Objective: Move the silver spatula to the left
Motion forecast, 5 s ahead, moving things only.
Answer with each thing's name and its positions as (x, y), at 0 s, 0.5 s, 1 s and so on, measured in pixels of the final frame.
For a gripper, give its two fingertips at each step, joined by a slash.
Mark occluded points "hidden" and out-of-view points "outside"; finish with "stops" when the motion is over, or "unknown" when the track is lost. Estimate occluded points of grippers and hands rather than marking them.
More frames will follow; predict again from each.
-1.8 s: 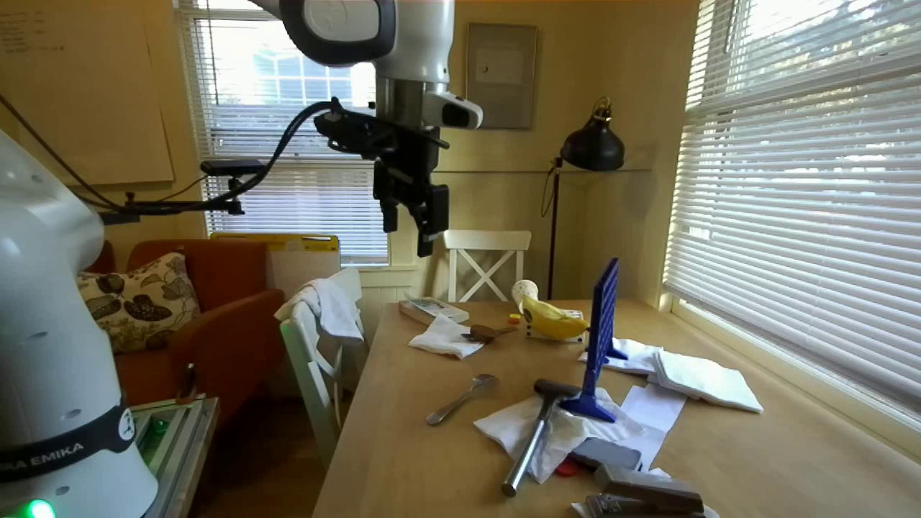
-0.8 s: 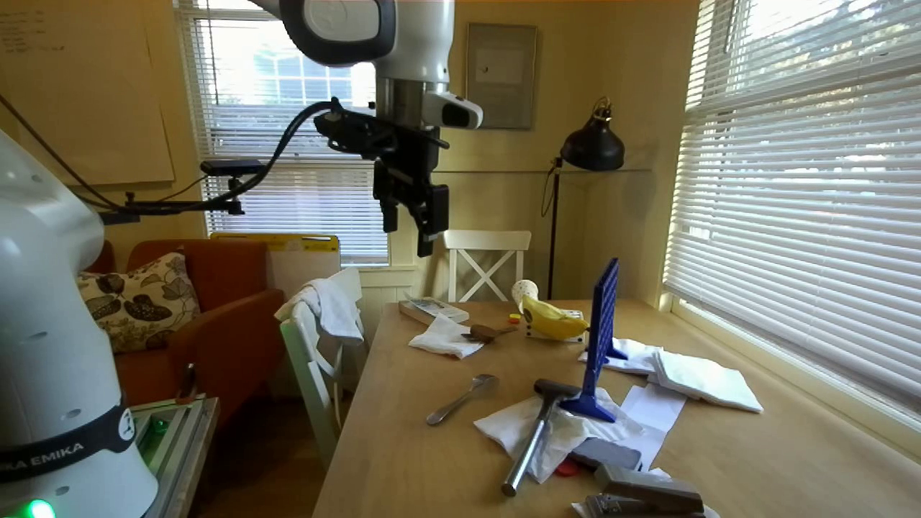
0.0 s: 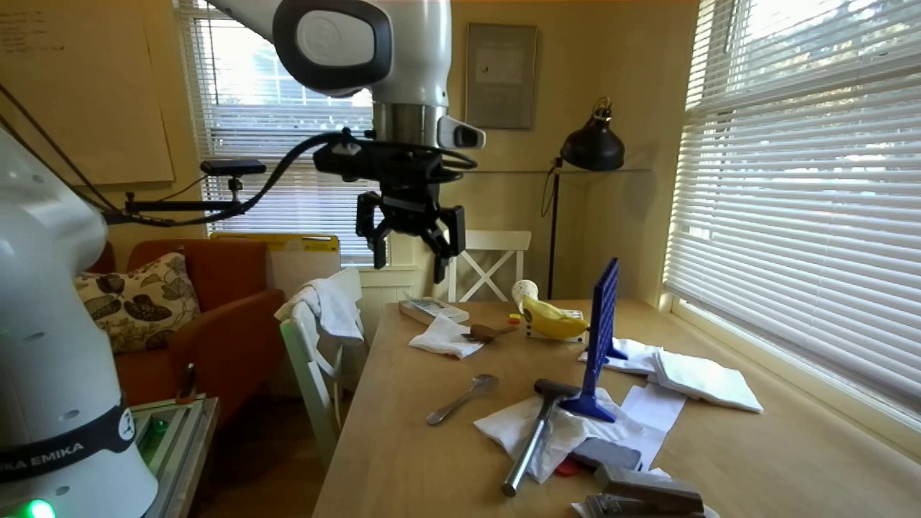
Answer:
gripper: (439, 282)/(384, 269) (430, 302)/(370, 290) (424, 319)/(364, 304) (414, 370)/(352, 349) (449, 421)/(378, 405) (465, 422)/(394, 408) (558, 437)/(484, 427) (576, 450)/(510, 436) (563, 459)/(500, 442) (548, 442)/(492, 430) (546, 457)/(491, 441)

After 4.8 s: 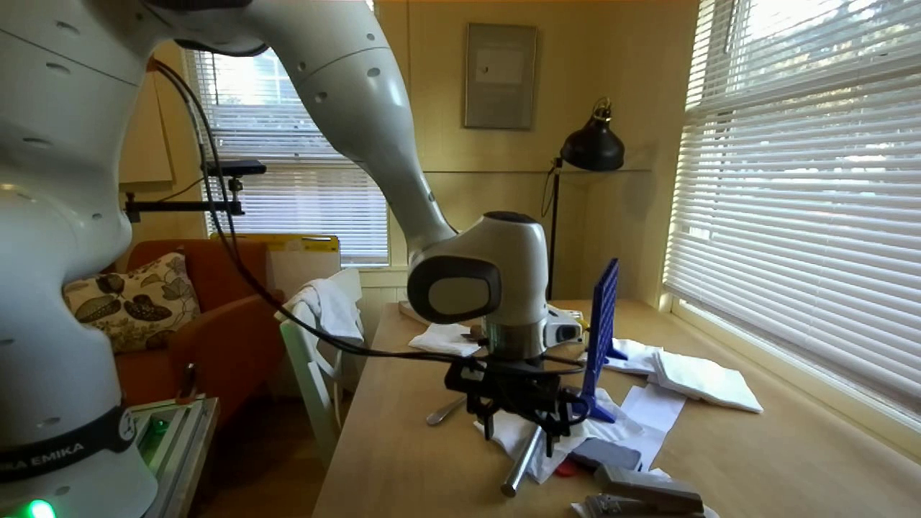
silver spatula with black head: (535, 433) (535, 433) (535, 433) (532, 430) (527, 425) (511, 384) (473, 375) (472, 377) (494, 368) (519, 352) (527, 345)
gripper: (548, 452)/(492, 438) (539, 468)/(486, 449) (531, 497)/(488, 477) (521, 489)/(505, 482) (533, 470)/(517, 467) (527, 409)/(513, 410) (472, 397)/(459, 396) (468, 405)/(453, 402) (495, 397)/(481, 394) (528, 375)/(515, 374) (532, 370)/(519, 370)

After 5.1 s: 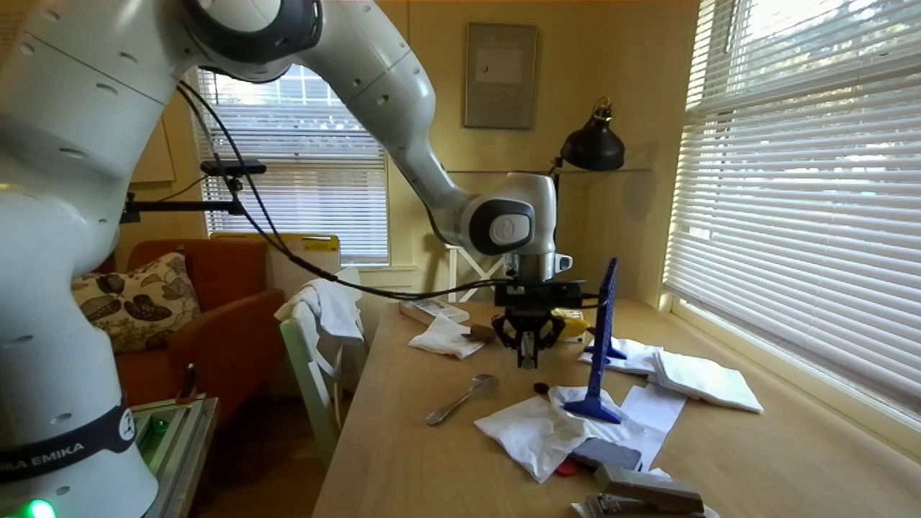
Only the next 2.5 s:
silver spatula with black head: (528, 344) (529, 324) (518, 314) (512, 315) (514, 324) (520, 332)
gripper: (534, 366)/(521, 366) (534, 340)/(524, 341) (530, 325)/(522, 327) (528, 328)/(520, 330) (532, 341)/(525, 343) (545, 326)/(523, 333)

